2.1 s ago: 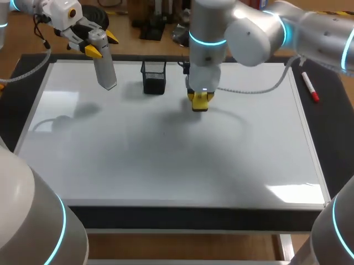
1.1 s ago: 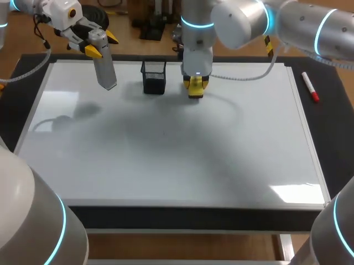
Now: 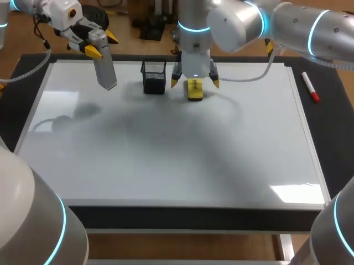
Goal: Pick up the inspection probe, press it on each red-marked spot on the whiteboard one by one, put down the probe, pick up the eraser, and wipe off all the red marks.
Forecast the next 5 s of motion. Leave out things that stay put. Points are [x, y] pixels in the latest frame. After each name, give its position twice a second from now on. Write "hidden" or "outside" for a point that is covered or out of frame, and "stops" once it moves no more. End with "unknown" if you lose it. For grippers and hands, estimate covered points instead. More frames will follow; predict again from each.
gray inspection probe: [103, 60] [103, 60] [103, 60] [103, 60] [103, 60] [103, 59] [105, 56] [108, 51] [121, 40] [134, 33] [143, 34]
robot's left gripper: [108, 46] [108, 46] [108, 46] [108, 46] [108, 46] [108, 46] [108, 46] [113, 37] [129, 23] [142, 15] [152, 16]
robot's right gripper: [195, 87] [199, 83] [212, 75] [223, 67] [232, 57] [235, 58] stops

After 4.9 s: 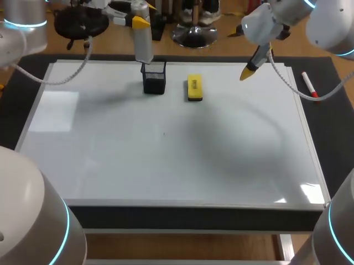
gray inspection probe: [142, 33] [148, 38] [152, 42] [153, 46] [153, 50] [154, 54] [154, 58] [155, 62] stops
robot's left gripper: [150, 15] [156, 19] [158, 23] [159, 26] [159, 29] [159, 33] [161, 41] [163, 46] [163, 48] [163, 49] [159, 47]

